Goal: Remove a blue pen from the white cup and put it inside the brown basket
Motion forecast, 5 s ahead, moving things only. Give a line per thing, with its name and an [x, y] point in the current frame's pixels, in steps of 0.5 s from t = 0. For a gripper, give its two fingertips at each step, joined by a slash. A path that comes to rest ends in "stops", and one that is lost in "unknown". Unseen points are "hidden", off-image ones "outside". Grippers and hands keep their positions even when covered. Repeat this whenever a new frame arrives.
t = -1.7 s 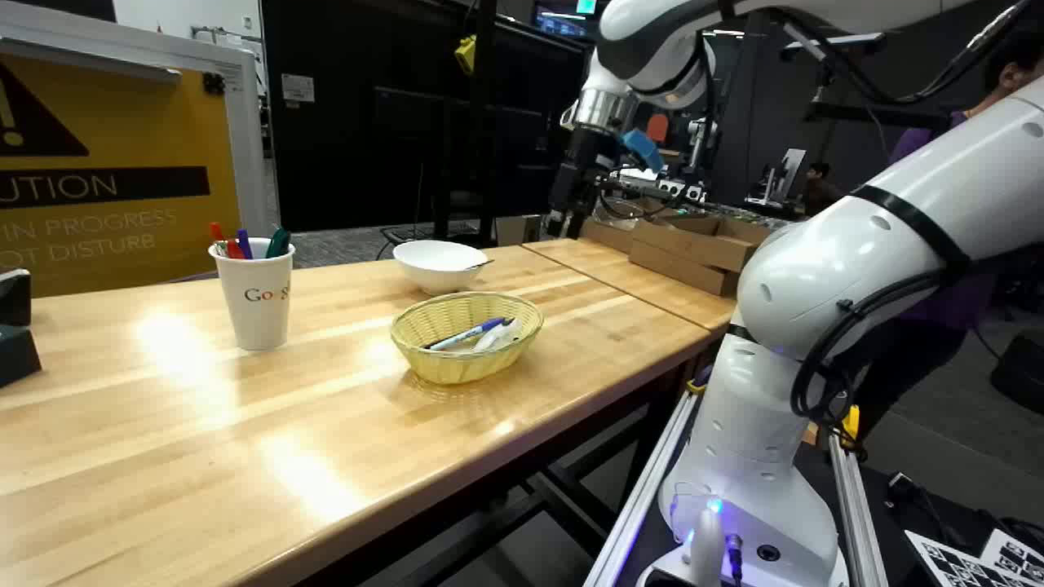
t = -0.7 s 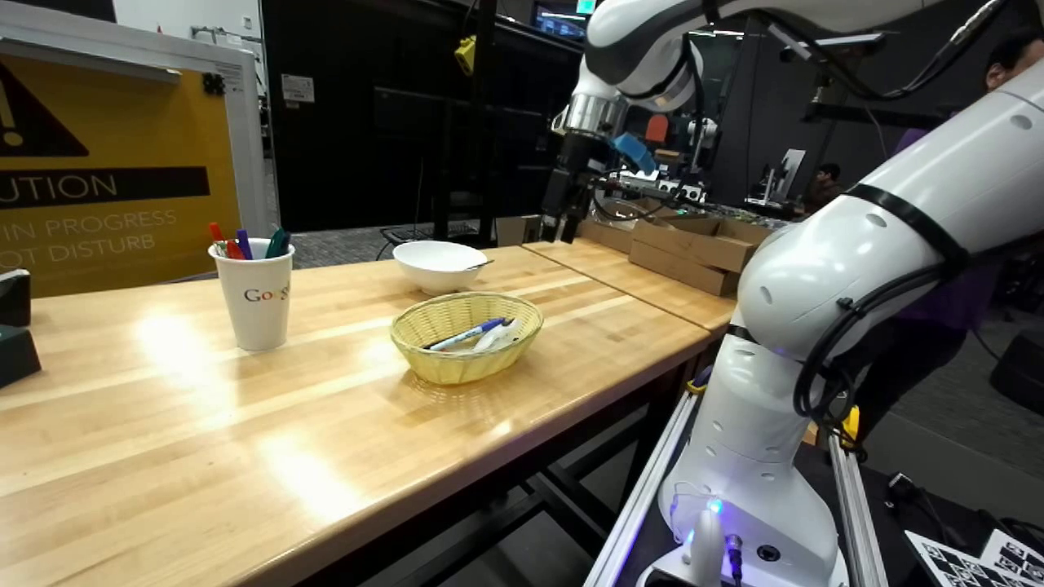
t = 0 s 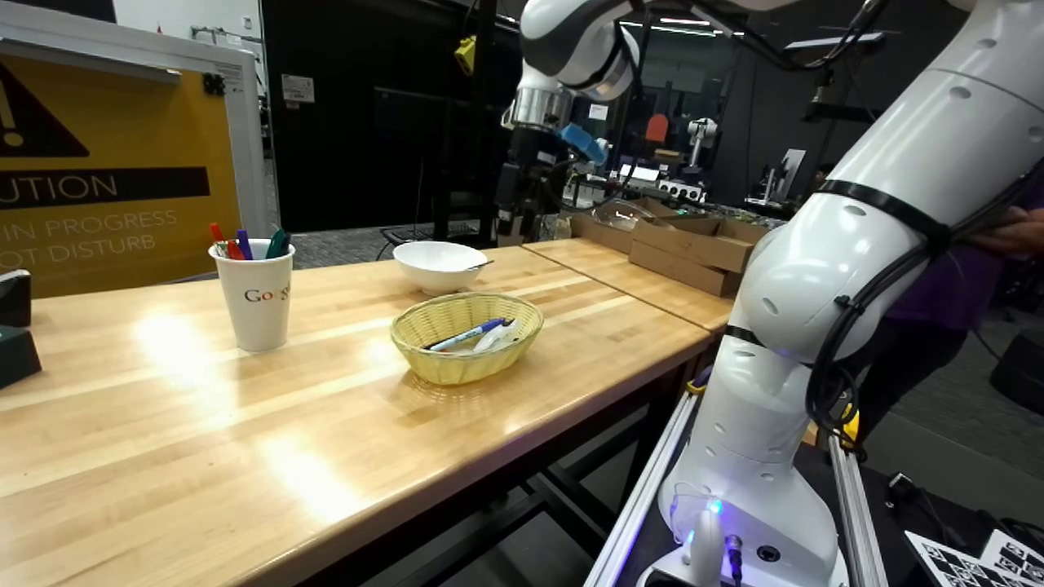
gripper: [524, 237]/[504, 236] [518, 247]/[495, 243] [511, 252]/[487, 246] [505, 252]/[481, 248] [484, 238]/[464, 242] [445, 236]/[430, 246] [397, 229]/[390, 240] [375, 222]/[367, 233] [370, 218]/[364, 229] [342, 199]/[338, 211] [292, 193]/[293, 207]

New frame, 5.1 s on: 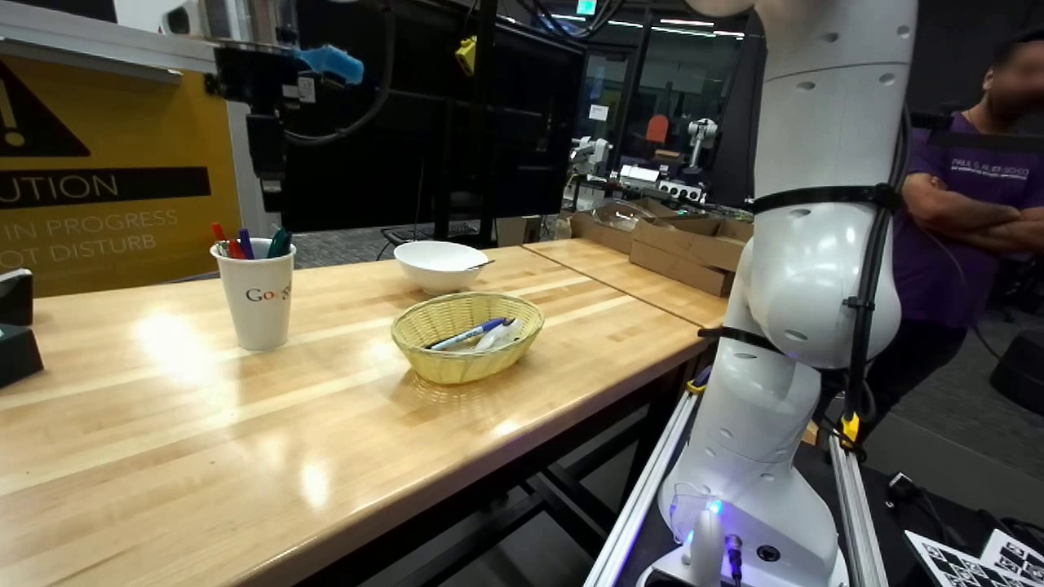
blue-capped marker pen: [253, 285] [253, 285] [253, 285] [255, 286] [257, 281] [259, 266] [261, 251] [267, 220] [288, 175] [343, 171] [392, 221]
gripper: [279, 195]/[279, 210] [251, 208]/[252, 224] [240, 208]/[243, 225] [246, 225]/[250, 241] [249, 241]/[252, 249] [252, 243]/[253, 245] [253, 231]/[254, 233] [261, 180]/[262, 182] [283, 128]/[284, 129] [341, 126]/[341, 127] [407, 191]/[407, 191]

